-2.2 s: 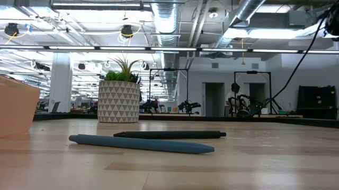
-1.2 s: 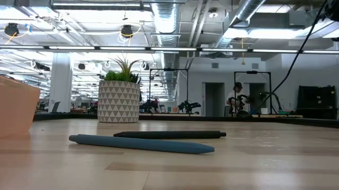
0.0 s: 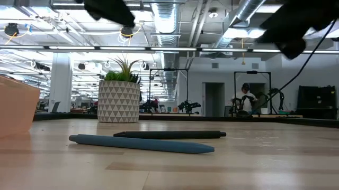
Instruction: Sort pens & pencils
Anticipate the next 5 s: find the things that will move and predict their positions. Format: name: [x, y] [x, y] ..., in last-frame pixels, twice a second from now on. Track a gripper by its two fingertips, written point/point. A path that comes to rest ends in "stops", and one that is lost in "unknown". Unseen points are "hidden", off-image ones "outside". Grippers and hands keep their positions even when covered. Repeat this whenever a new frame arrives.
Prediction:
black pen: [170, 135] [170, 135] [170, 135] [170, 135] [174, 135] [179, 136] [180, 137] stops
robot's left gripper: [134, 24]/[133, 18] [132, 61]/[129, 54] [150, 102]/[149, 101] [151, 98]/[152, 93] [152, 119]/[155, 117] [159, 134]/[162, 132] [161, 135]/[159, 136] [168, 131]/[166, 133] [180, 150]/[177, 154] [181, 155]/[176, 157] [178, 158]/[172, 159]
robot's right gripper: [265, 26]/[259, 39] [237, 15]/[232, 25] [233, 8]/[228, 17] [242, 0]/[236, 11] stops

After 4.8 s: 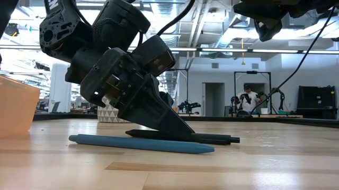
black pen: [183, 137] [183, 137] [182, 137] [180, 136] [179, 136] [183, 127] [180, 101] [170, 76] hidden hidden hidden
robot's left gripper: [178, 158]/[171, 159] [178, 158]/[173, 160] [172, 162]/[166, 165] [169, 164]/[168, 164] [175, 157]/[174, 158] [184, 133]/[184, 133] [202, 106]/[202, 106] [157, 41]/[156, 41] outside outside outside
robot's right gripper: outside/[235, 10] outside/[235, 10] outside/[235, 10] outside/[235, 10] outside/[235, 9] outside/[235, 9] outside/[235, 9] outside outside outside outside

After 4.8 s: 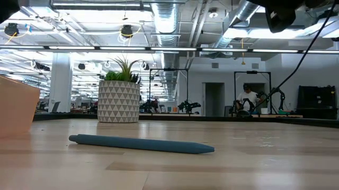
robot's left gripper: outside outside outside [97, 40]/[91, 39] [115, 33]/[110, 31] [107, 35]/[101, 32] [111, 32]/[106, 29] [129, 89]/[124, 88] [140, 84]/[133, 82] [153, 98]/[145, 96] [164, 115]/[157, 113]
robot's right gripper: outside outside outside outside/[243, 1] stops

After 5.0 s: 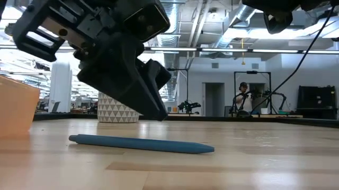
blue pen: [142, 144] [142, 144] [145, 144] [153, 145] [153, 146] [153, 146] [153, 146] [154, 145] [156, 141] [155, 129] [154, 118]
robot's left gripper: [164, 115]/[157, 113] [160, 118]/[153, 116] [168, 148]/[160, 148] [184, 159]/[178, 160] [186, 179]/[181, 183] [189, 188]/outside [191, 189]/outside [191, 188]/outside [189, 189]/outside [197, 174]/[196, 175] [195, 129]/[195, 130]

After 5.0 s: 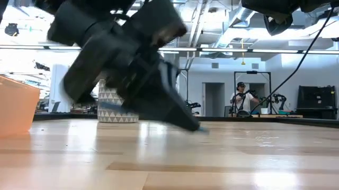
blue pen: [154, 118] [151, 62] hidden hidden hidden hidden hidden hidden hidden hidden hidden
robot's left gripper: [195, 129]/[195, 130] [193, 79]/[192, 79] [117, 40]/[115, 39] outside outside outside outside outside outside outside outside

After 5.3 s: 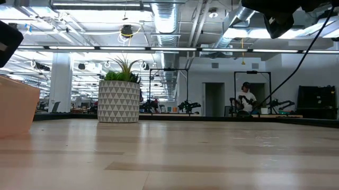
robot's left gripper: outside outside outside outside outside outside outside outside [140, 26]/[142, 22] [145, 17]/[145, 13] [146, 27]/[146, 23]
robot's right gripper: outside/[243, 4] outside/[243, 4] outside/[243, 4] outside/[243, 4] outside/[243, 4] outside/[244, 4] outside/[243, 8] [234, 3]/[231, 10] [243, 6]/[242, 13] [241, 20]/[241, 26] [249, 12]/[246, 19]

